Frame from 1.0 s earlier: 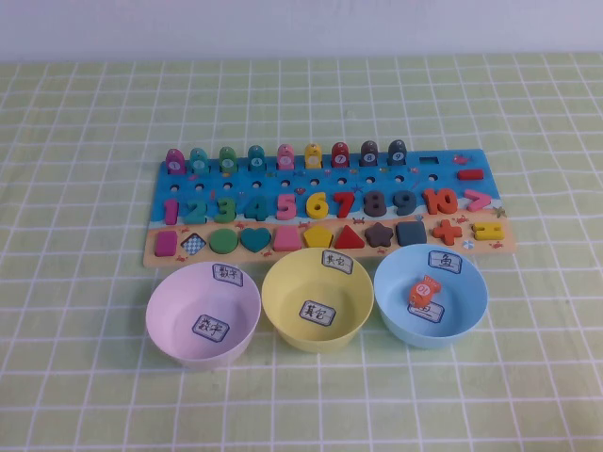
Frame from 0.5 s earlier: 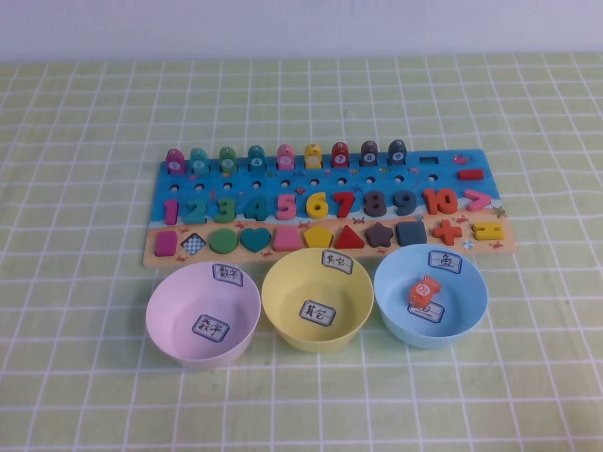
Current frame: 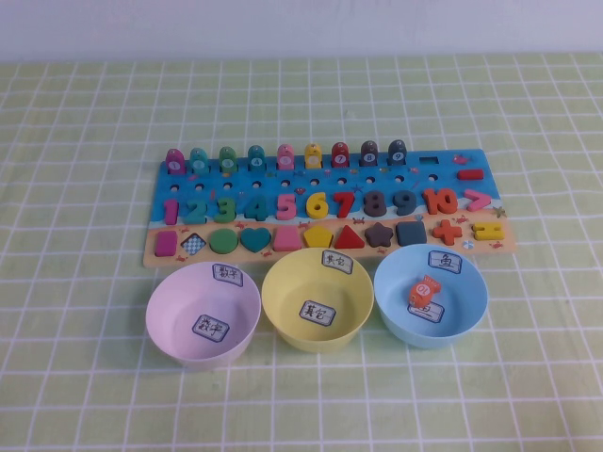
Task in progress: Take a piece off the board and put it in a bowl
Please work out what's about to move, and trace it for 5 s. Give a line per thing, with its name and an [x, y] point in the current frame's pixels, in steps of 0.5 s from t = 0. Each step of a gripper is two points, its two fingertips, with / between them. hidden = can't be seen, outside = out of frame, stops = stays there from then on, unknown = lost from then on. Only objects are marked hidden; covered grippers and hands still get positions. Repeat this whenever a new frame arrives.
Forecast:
black robot gripper: outside outside outside outside outside [538, 217]/[563, 210] [479, 226]/[511, 218] [474, 230]/[511, 222] [472, 233]/[511, 225] stops

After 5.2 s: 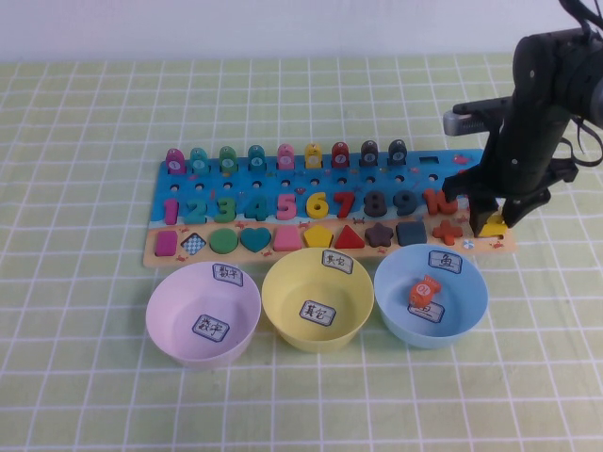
yellow equals sign piece: [492, 226] [433, 246] [375, 267] [317, 287] [317, 299] stops
black robot gripper: [476, 234]/[509, 227] [419, 254]/[447, 245] [363, 273]/[385, 262] [306, 293]/[323, 280] [285, 208]/[307, 207] [419, 215]/[466, 281] [499, 218]/[562, 325] outside outside outside outside

